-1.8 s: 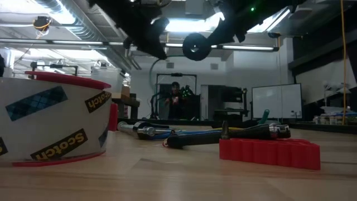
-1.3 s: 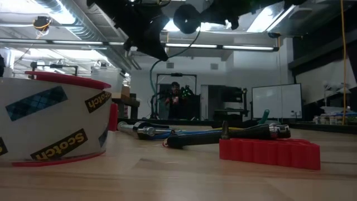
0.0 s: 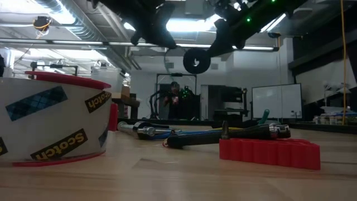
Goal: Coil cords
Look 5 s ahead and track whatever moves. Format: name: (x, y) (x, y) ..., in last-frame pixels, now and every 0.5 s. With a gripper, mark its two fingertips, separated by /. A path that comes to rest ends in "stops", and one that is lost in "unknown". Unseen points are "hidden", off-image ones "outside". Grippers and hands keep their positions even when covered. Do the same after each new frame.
black spool: (197, 61) (185, 44) (179, 26) (177, 26) (177, 26) (186, 16) (195, 5) hidden hidden hidden hidden
green cord: (167, 63) (183, 65) (187, 61) (173, 63) (163, 62) (184, 44) (205, 26) (216, 17) (219, 16) (221, 14) (216, 16)
robot's left gripper: (175, 48)/(175, 48) (185, 31)/(185, 31) (191, 36)/(191, 36) (179, 53)/(179, 53) (169, 56)/(170, 56) (167, 57)/(171, 58) (172, 57)/(176, 56) (205, 13)/(208, 6) (216, 20)/(219, 14) (219, 15)/(222, 8) (219, 15)/(222, 8)
robot's right gripper: (206, 56)/(206, 56) (194, 40)/(194, 40) (192, 23)/(192, 23) (191, 28)/(191, 28) (187, 25)/(187, 25) (192, 11)/(192, 11) outside outside outside outside outside

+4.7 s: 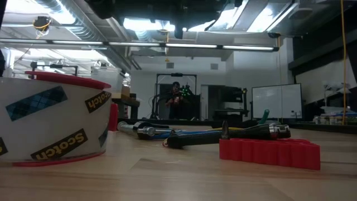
black spool: hidden hidden hidden (195, 3) (196, 15) (188, 23) (180, 32) (176, 22) (173, 18) (175, 15) (175, 11)
green cord: (221, 13) (211, 18) (215, 20) (205, 33) (183, 40) (180, 35) (177, 30) (176, 28) (171, 27) (174, 19) (174, 16)
robot's left gripper: (219, 15)/(222, 8) (219, 16)/(222, 9) (219, 20)/(219, 19) (199, 50)/(199, 50) (166, 47)/(166, 47) (172, 25)/(172, 25) (180, 19)/(180, 19) (190, 27)/(190, 27) (177, 31)/(177, 31) (188, 8)/(188, 8) (189, 15)/(189, 15)
robot's right gripper: outside outside outside (205, 3)/(205, 3) (208, 18)/(208, 18) (204, 30)/(204, 30) (191, 31)/(191, 31) (188, 21)/(188, 21) (188, 17)/(188, 18) (189, 17)/(189, 17) (186, 11)/(186, 11)

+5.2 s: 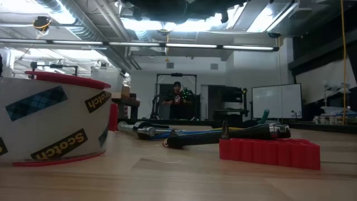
black spool: (175, 10) (182, 4) (176, 2) (180, 9) (192, 15) (194, 16) (198, 24) (197, 26) (190, 19) (183, 3) (179, 0)
green cord: (173, 16) (177, 12) (177, 16) (176, 17) (181, 22) (186, 20) (201, 17) (205, 15) (194, 14) (184, 4) (180, 1)
robot's left gripper: (183, 21)/(183, 21) (184, 18)/(184, 18) (186, 15)/(186, 15) (182, 25)/(182, 25) (181, 27)/(181, 27) (181, 27)/(183, 27) (176, 35)/(179, 36) (175, 39)/(177, 39) (194, 12)/(197, 9) outside outside
robot's right gripper: (189, 10)/(190, 10) (195, 3)/(195, 3) outside (198, 6)/(198, 6) (205, 22)/(205, 22) (205, 24)/(205, 24) (209, 31)/(209, 31) (210, 33)/(210, 33) (203, 27)/(203, 27) (194, 7)/(194, 7) (183, 7)/(183, 7)

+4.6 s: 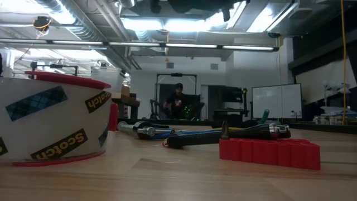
black spool: (182, 0) (179, 0) (176, 0) (175, 0) (180, 0) (186, 7) (191, 15) (196, 23) (195, 20) (195, 11) (198, 4)
green cord: (182, 1) (179, 1) (176, 0) (176, 0) (188, 7) (193, 12) (197, 16) (200, 20) (204, 20) (206, 15) (204, 6)
robot's left gripper: outside outside outside outside (192, 8)/(192, 8) (184, 28)/(184, 28) (181, 34)/(181, 34) (170, 25)/(170, 25) (147, 8)/(150, 11) (162, 9)/(167, 7) (175, 15)/(179, 12)
robot's right gripper: (192, 5)/(192, 5) (183, 6)/(183, 6) (182, 1)/(182, 2) (183, 0)/(183, 0) outside (201, 16)/(201, 17) (208, 29)/(208, 30) (208, 30)/(208, 30) (208, 30)/(208, 30) (199, 10)/(199, 10) outside

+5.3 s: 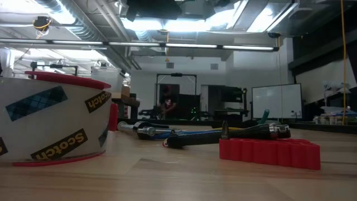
black spool: (196, 3) (195, 3) (197, 3) (197, 3) (187, 0) (195, 17) (184, 32) (179, 38) (177, 31) (177, 27) (179, 18)
green cord: (200, 7) (196, 7) (195, 4) (194, 3) (194, 10) (192, 15) (180, 24) (178, 27) (177, 27) (177, 24) (179, 16)
robot's left gripper: (177, 17)/(180, 13) (181, 13)/(184, 8) (184, 11)/(187, 6) (185, 10)/(186, 7) (167, 37)/(167, 37) (151, 33)/(151, 33) (166, 13)/(166, 13) (178, 5)/(178, 5) (198, 10)/(198, 10) (203, 15)/(203, 15) (187, 42)/(187, 42)
robot's right gripper: outside outside outside outside outside (205, 25)/(205, 25) (194, 43)/(194, 43) (192, 44)/(192, 44) (189, 36)/(189, 36) (188, 31)/(188, 31) (184, 23)/(184, 23)

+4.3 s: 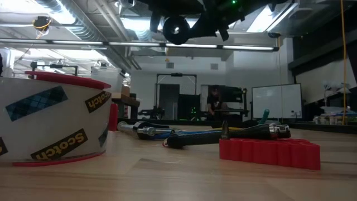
black spool: (176, 30) (178, 21) (180, 12) (181, 3) (187, 1) (191, 0) hidden hidden hidden hidden hidden
green cord: (176, 27) (178, 19) (180, 12) (181, 4) (187, 2) hidden hidden hidden hidden hidden hidden
robot's left gripper: (202, 7)/(202, 7) (194, 32)/(194, 32) (172, 47)/(172, 47) (164, 38)/(164, 38) (168, 18)/(168, 18) outside outside outside outside outside outside
robot's right gripper: (189, 36)/(189, 36) (185, 26)/(185, 26) (189, 24)/(189, 24) (193, 8)/(193, 8) (199, 2)/(199, 2) outside outside outside outside outside outside

